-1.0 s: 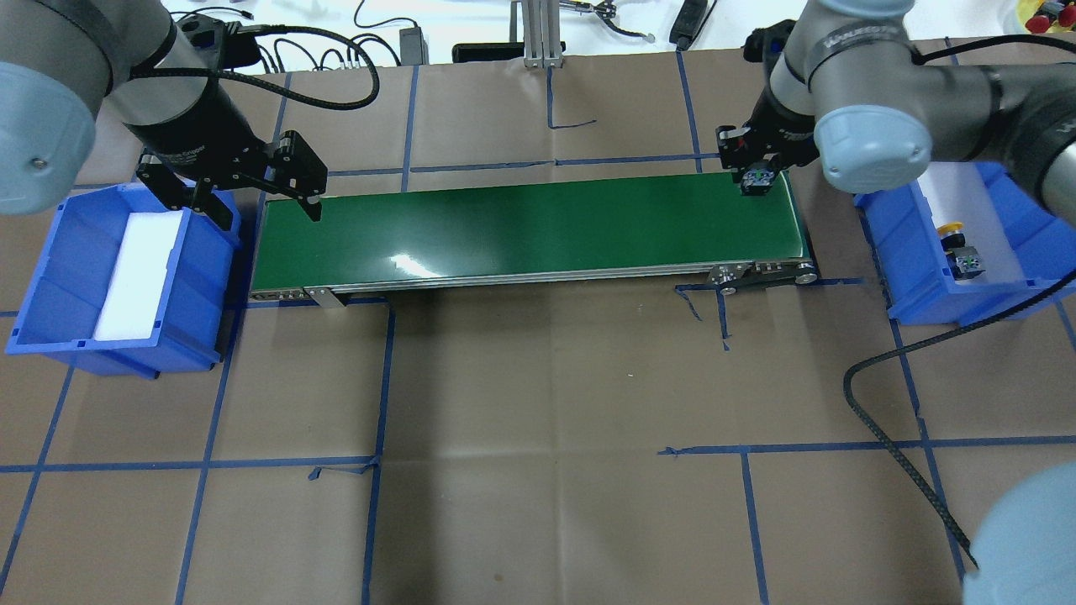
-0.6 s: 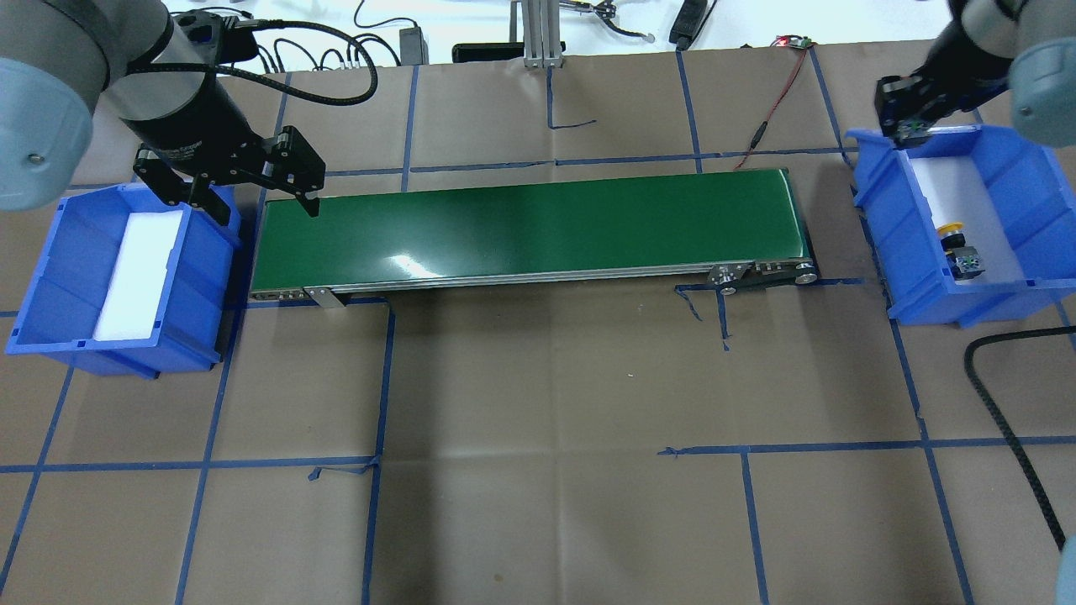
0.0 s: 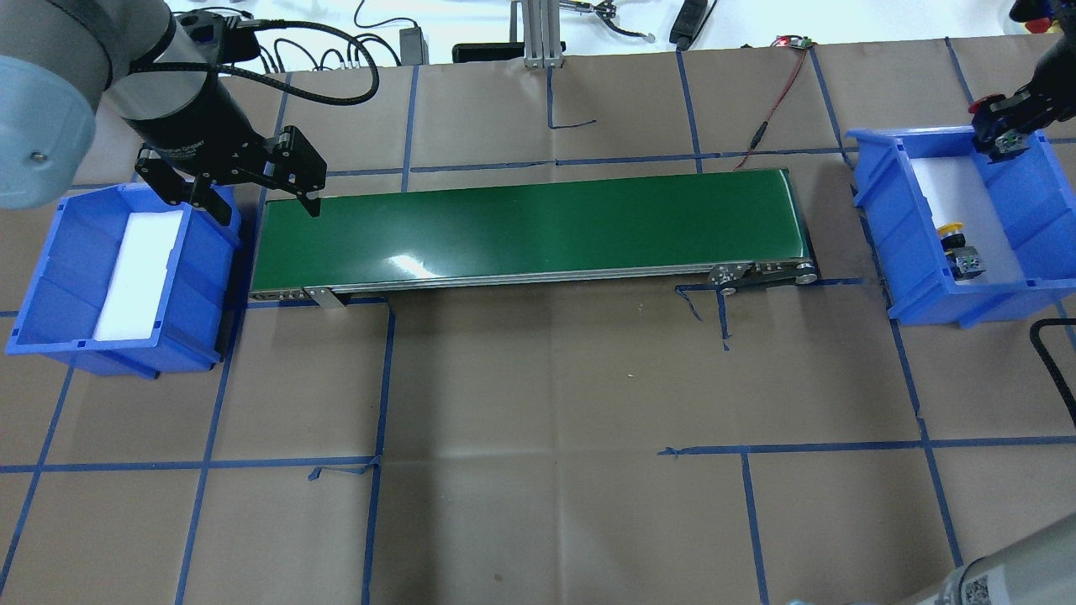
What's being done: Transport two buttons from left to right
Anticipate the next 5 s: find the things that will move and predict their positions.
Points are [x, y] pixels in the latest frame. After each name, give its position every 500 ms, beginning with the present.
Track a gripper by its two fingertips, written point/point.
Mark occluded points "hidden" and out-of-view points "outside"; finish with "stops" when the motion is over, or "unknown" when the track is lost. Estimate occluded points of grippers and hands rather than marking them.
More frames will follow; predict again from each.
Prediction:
red-capped push button: [1002, 138] [965, 166] [943, 188] stops
robot's right gripper: [985, 139]/[1016, 132] [949, 169]/[977, 164] [927, 194]/[953, 191] [918, 198]/[955, 194] [924, 181]/[983, 173] [963, 119]/[1036, 104] [886, 93]/[968, 80] [770, 149]/[858, 151] [760, 211]/[855, 215] [756, 213]/[850, 218] [747, 205]/[841, 211]

